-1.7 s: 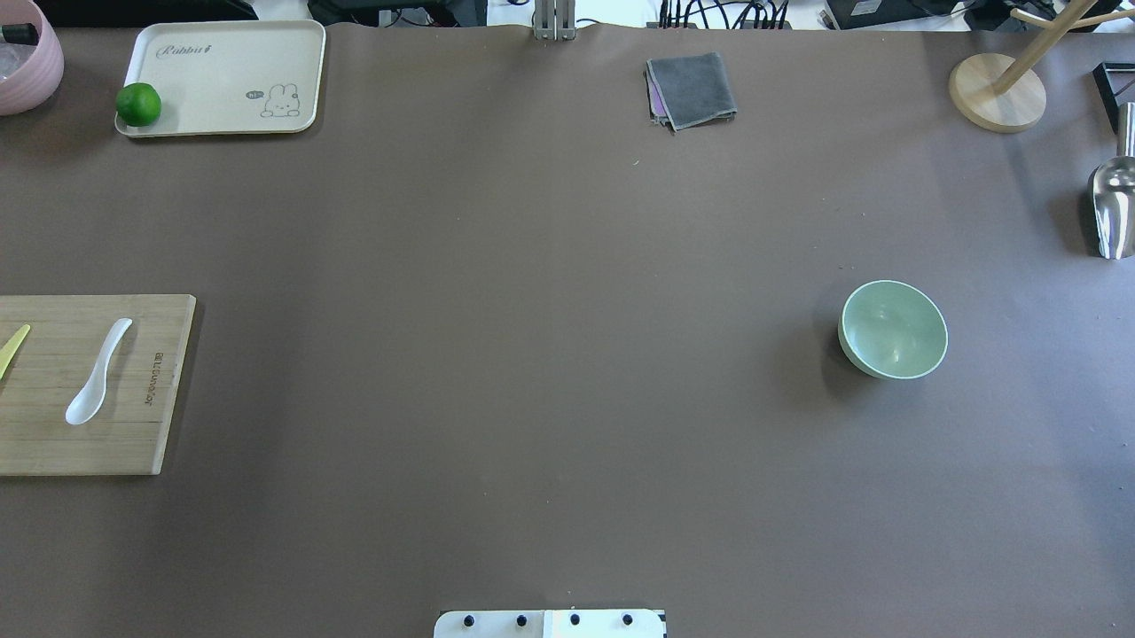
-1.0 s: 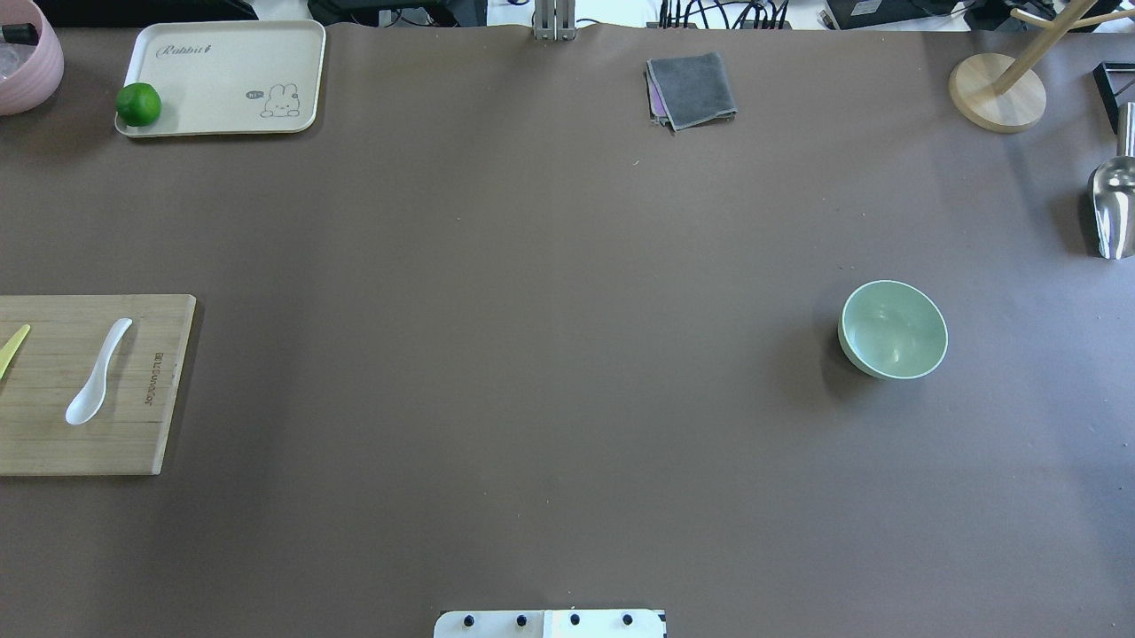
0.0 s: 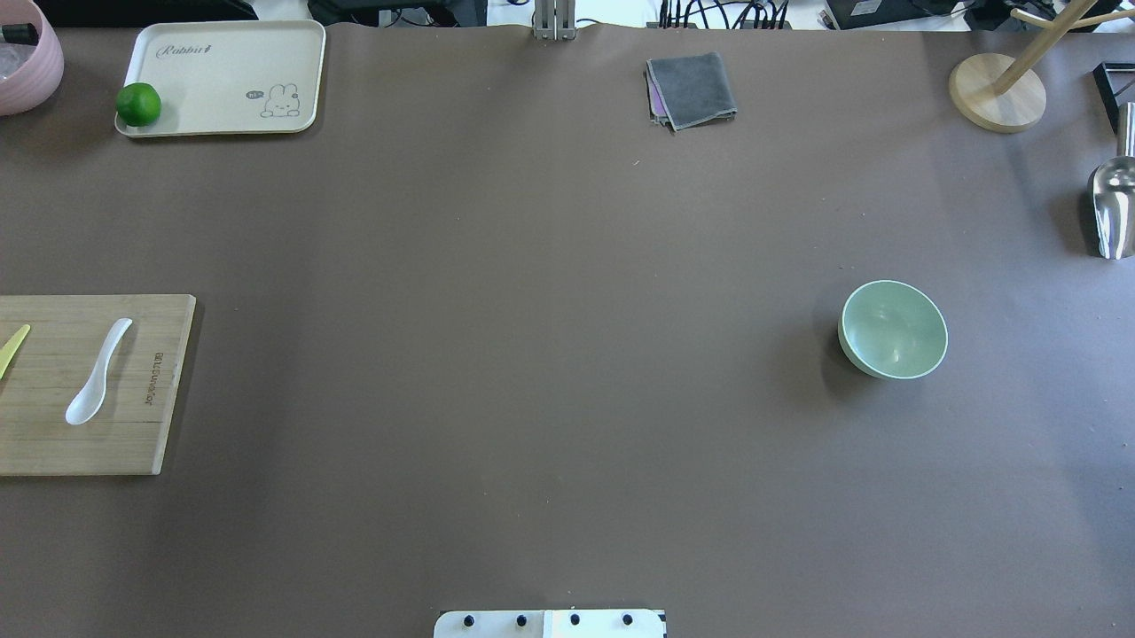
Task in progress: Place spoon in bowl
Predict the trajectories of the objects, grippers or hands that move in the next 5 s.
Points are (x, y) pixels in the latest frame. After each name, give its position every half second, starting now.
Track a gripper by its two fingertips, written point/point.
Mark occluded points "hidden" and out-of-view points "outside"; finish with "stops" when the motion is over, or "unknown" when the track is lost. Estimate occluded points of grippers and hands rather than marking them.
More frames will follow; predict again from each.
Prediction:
light green bowl: (892, 330) (892, 330) (892, 330) (892, 330) (892, 330) (892, 330) (892, 330) (892, 330) (892, 330) (853, 312) (801, 302)
robot's left gripper: outside outside outside outside outside outside outside outside outside outside outside/(57, 316)
robot's right gripper: outside outside outside outside (1021, 294)/(1085, 293) (941, 310)/(1004, 311) (912, 311)/(972, 315) (911, 320)/(962, 323) (917, 326)/(945, 328) (910, 319)/(913, 320) (814, 317)/(817, 317)

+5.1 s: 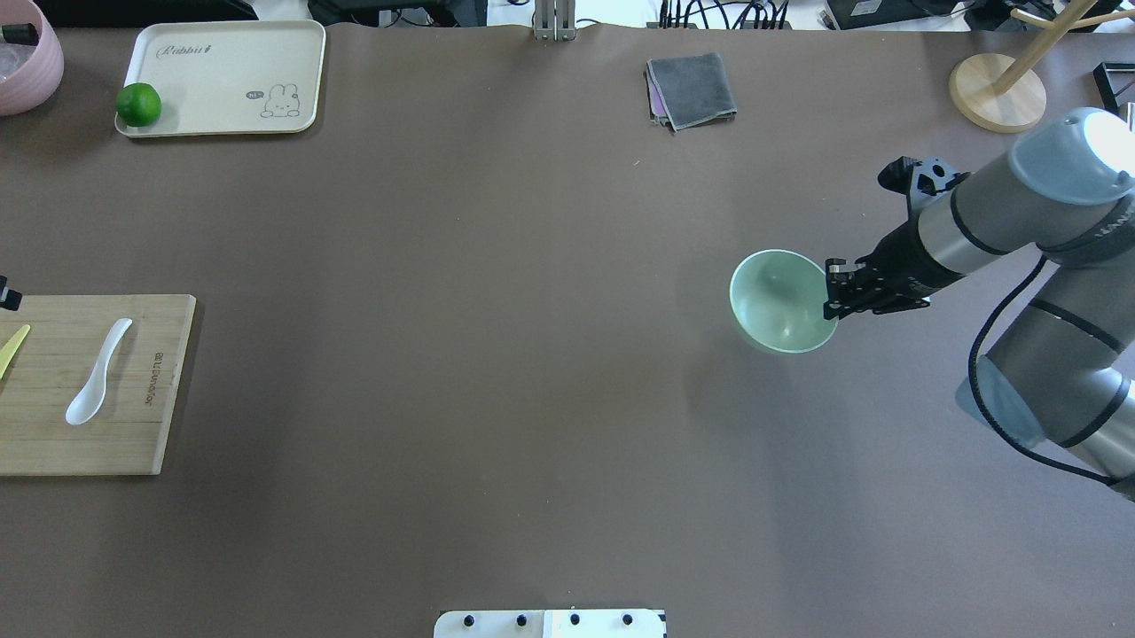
light green bowl: (784, 301) (661, 349) (621, 368) (603, 377) (606, 394) (607, 406) (597, 402) stops
white soup spoon: (97, 374) (97, 374) (97, 374) (97, 374) (98, 373) (133, 362) (246, 339) (422, 347) (521, 361) (580, 376) (591, 379)
robot's left gripper: (24, 319)/(80, 325) (89, 336)/(137, 345) (119, 340)/(162, 349) (134, 346)/(166, 353) (151, 349)/(156, 351) (178, 338)/(183, 339) (291, 295)/(296, 295) (443, 310)/(449, 309) (549, 324)/(555, 323) (575, 344)/(589, 341) (541, 342)/(605, 332)
robot's right gripper: (782, 326)/(785, 327) (703, 364)/(706, 365) (673, 387)/(676, 387) (650, 391)/(653, 392) (640, 397)/(653, 399) (622, 385)/(676, 396) (680, 326)/(749, 347) (795, 300)/(863, 312) (887, 304)/(956, 308) (926, 312)/(995, 314) (934, 312)/(1003, 314)

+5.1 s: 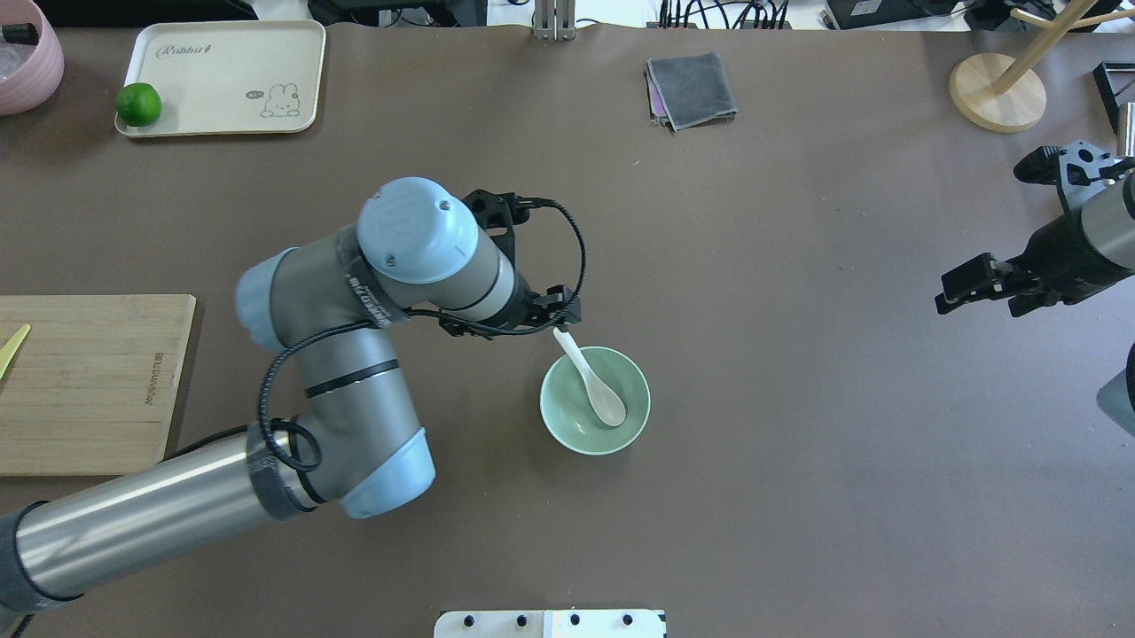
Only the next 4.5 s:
robot's left gripper: (510, 333)/(575, 325) (332, 275)/(398, 286) (101, 236)/(164, 262) outside outside outside outside outside outside outside
robot's right gripper: (938, 308)/(1008, 310) (964, 302)/(1034, 301) (992, 293)/(1061, 290) (1024, 284)/(1095, 279) (1087, 279)/outside outside outside stops

